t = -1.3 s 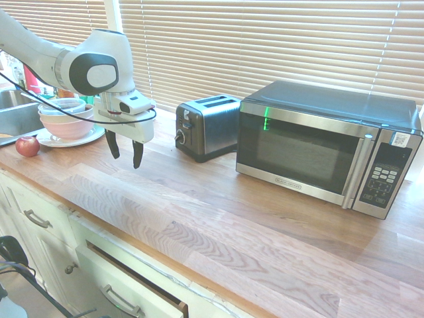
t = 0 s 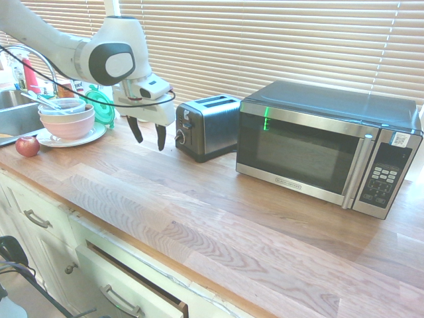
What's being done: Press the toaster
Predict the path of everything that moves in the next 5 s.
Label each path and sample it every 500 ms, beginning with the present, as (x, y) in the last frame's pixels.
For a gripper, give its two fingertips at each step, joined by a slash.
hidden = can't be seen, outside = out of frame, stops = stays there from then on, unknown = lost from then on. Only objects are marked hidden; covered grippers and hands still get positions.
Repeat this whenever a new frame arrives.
black toaster lever: (187, 125) (187, 125) (187, 125) (187, 125) (187, 125) (187, 125) (187, 125) (187, 125) (187, 127) (188, 134) (188, 137)
gripper: (164, 144)/(144, 137) (180, 124)/(160, 118) (192, 114)/(173, 108) (196, 117)/(177, 111) (195, 117)/(175, 111) (191, 115)/(177, 111) (190, 116)/(185, 114) (188, 118)/(188, 118) (189, 119)/(189, 119) (191, 129)/(191, 129) (192, 132)/(192, 132)

